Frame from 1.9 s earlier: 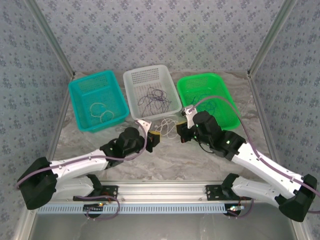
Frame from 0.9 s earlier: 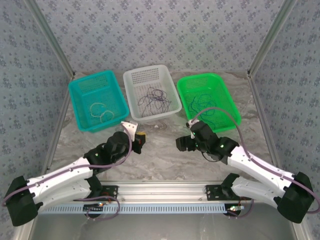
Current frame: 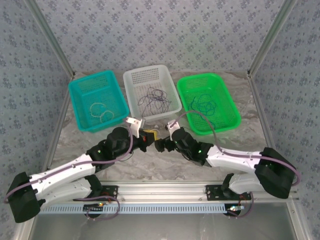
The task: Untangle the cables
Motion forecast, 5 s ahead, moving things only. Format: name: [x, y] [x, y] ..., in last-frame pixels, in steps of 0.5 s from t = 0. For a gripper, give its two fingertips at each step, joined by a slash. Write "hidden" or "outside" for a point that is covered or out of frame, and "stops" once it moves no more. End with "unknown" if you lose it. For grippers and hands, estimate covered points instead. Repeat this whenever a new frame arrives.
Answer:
white cable: [155, 134] [156, 133] [155, 130] [149, 123] [151, 125] [153, 126] [152, 118] [149, 116] [142, 113] [136, 113] [137, 101]
white cable: [159, 139] [162, 142] [165, 145] [167, 149] stops
robot's left gripper: [156, 133]/[156, 133] [155, 131]/[155, 131] [148, 119]/[148, 119] [139, 112]/[139, 112] [146, 114]/[146, 114] [149, 116]/[149, 116] [145, 117]/[149, 119] [137, 123]/[150, 128] [134, 121]/[149, 129] [134, 110]/[148, 116] [145, 114]/[149, 116]
robot's right gripper: [156, 139]/[172, 131] [161, 137]/[173, 134] [170, 148]/[182, 146] [169, 147]/[185, 144] [166, 130]/[183, 124] [158, 127]/[170, 121] [160, 113]/[160, 113] [154, 107]/[155, 107] [147, 105]/[148, 105] [141, 107]/[142, 107] [138, 91]/[138, 91]

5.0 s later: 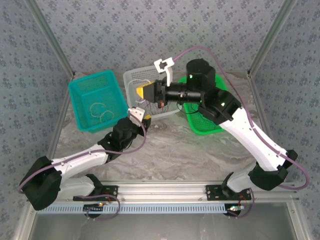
white cable: [137, 101] [133, 97] [129, 93] [123, 90] [109, 92] [108, 106] [110, 109] stops
robot's left gripper: [145, 114]/[149, 116] [132, 124]/[136, 125] [117, 126]/[121, 126] [96, 111]/[113, 110] [87, 113]/[105, 108] [83, 118]/[100, 111] [87, 121]/[103, 114] [125, 135]/[138, 138] [149, 146]/[159, 155] [157, 145]/[166, 154] [164, 145]/[165, 146]
robot's right gripper: [138, 91]/[138, 90] [150, 71]/[151, 71] [147, 63]/[147, 63] [122, 58]/[122, 58] [104, 69]/[105, 69] [103, 91]/[106, 91] [101, 98]/[114, 98] [147, 104]/[161, 99] [178, 124]/[191, 122] [189, 126]/[202, 125] [194, 132]/[209, 133]

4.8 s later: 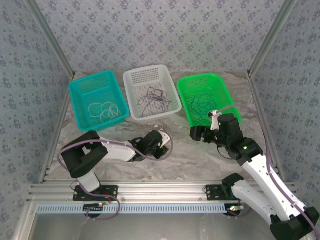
white cable: [167, 149] [165, 146] [158, 139] [153, 137] [149, 134] [143, 130] [133, 121] [122, 113] [111, 105] [108, 105] [104, 105]
robot's left gripper: [163, 144]/[166, 148] [164, 140]/[164, 140] [157, 122]/[157, 122] [156, 117]/[156, 117] [153, 114]/[153, 114] [143, 111]/[143, 111] [123, 87]/[123, 87] [119, 85]/[119, 85] [103, 75]/[103, 75] [89, 70]/[89, 70] [84, 66]/[84, 66]
robot's right gripper: [192, 130]/[205, 130] [193, 135]/[208, 135] [175, 143]/[189, 137] [147, 145]/[162, 132] [142, 137]/[154, 125] [143, 125]/[147, 122] [139, 139]/[153, 130] [139, 140]/[151, 130] [143, 143]/[157, 132] [154, 144]/[169, 135] [172, 146]/[188, 138]

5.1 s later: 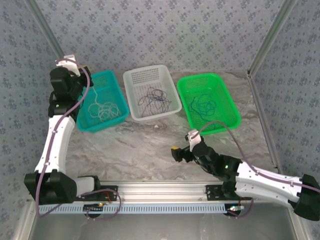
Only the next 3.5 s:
green plastic basket: [209, 103] [209, 103] [209, 103] [208, 103] [207, 103] [206, 101] [205, 99] [204, 97]
robot's left gripper: [85, 67]/[85, 67] [87, 92]/[94, 89] [86, 104]/[103, 97] [94, 108]/[112, 107] [95, 107]/[112, 107] [93, 108]/[110, 108] stops
robot's right gripper: [173, 147]/[190, 139] [185, 143]/[203, 137] [203, 127]/[223, 125] [219, 121]/[238, 124] [216, 115]/[234, 117] [214, 110]/[232, 110] [214, 107]/[232, 107] [214, 107]/[232, 107]

